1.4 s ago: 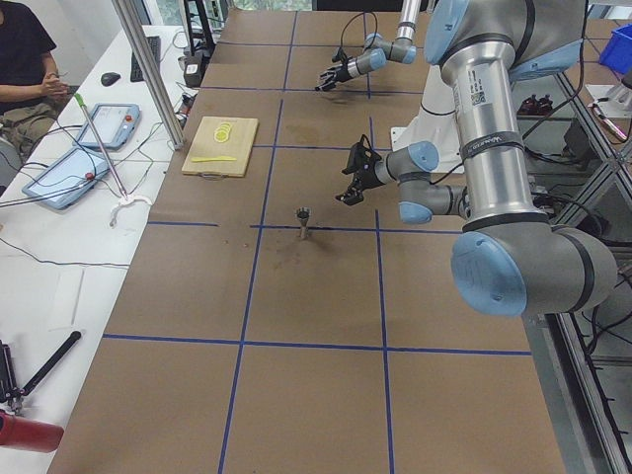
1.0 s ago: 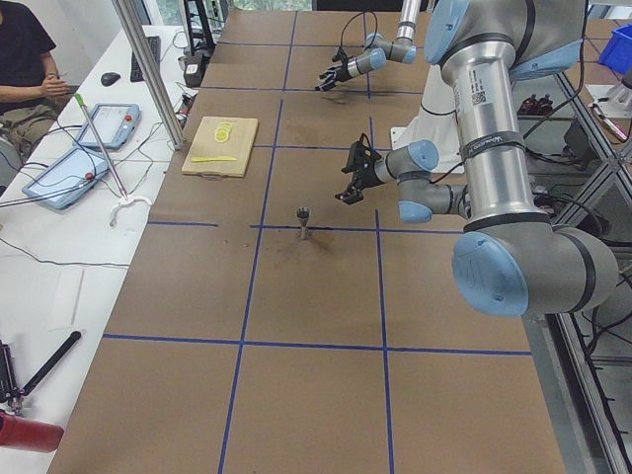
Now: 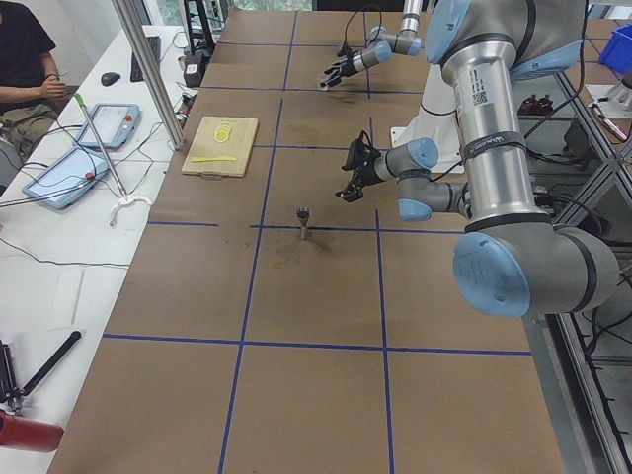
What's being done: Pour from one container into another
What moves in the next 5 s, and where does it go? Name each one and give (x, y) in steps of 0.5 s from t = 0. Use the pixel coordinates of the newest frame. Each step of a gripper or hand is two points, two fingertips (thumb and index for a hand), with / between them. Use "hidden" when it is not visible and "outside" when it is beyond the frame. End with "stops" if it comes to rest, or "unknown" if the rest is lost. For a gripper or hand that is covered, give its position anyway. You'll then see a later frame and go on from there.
person's left hand (as seen in the image): (57, 79)/(66, 85) (57, 79)/(66, 85) (57, 78)/(65, 85) (59, 79)/(67, 87) (60, 81)/(70, 88) (60, 81)/(70, 89) (60, 81)/(69, 89) (60, 81)/(69, 90) (60, 81)/(70, 91) (54, 74)/(65, 82) (29, 46)/(45, 50)
robot's left gripper: (337, 194)/(343, 170) (338, 192)/(344, 168) (336, 182)/(342, 157) (325, 178)/(334, 153) (307, 185)/(321, 161) (272, 206)/(290, 183) (231, 234)/(252, 210) (234, 304)/(252, 271) (267, 358)/(279, 321) (274, 369)/(283, 331) (273, 368)/(281, 329)
robot's right gripper: (321, 87)/(324, 77) (333, 82)/(335, 71) (343, 70)/(344, 59) (343, 48)/(345, 36) (338, 29)/(337, 15) (325, 14)/(321, 1) (322, 3)/outside outside outside outside (304, 6)/(304, 0)

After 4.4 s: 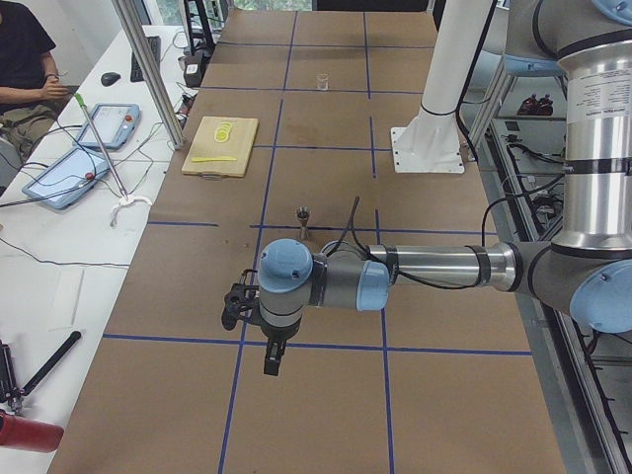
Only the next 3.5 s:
person's left hand (as seen in the image): (60, 81)/(69, 90) (35, 53)/(49, 58) (16, 31)/(31, 31) (13, 20)/(17, 17) (11, 11)/(4, 3) (14, 10)/(7, 4) stops
robot's left gripper: (274, 368)/(283, 330) (274, 369)/(282, 330) (272, 367)/(280, 329) (277, 365)/(283, 327) (281, 353)/(286, 317) stops
robot's right gripper: outside (305, 3)/outside (303, 10)/(303, 3) stops

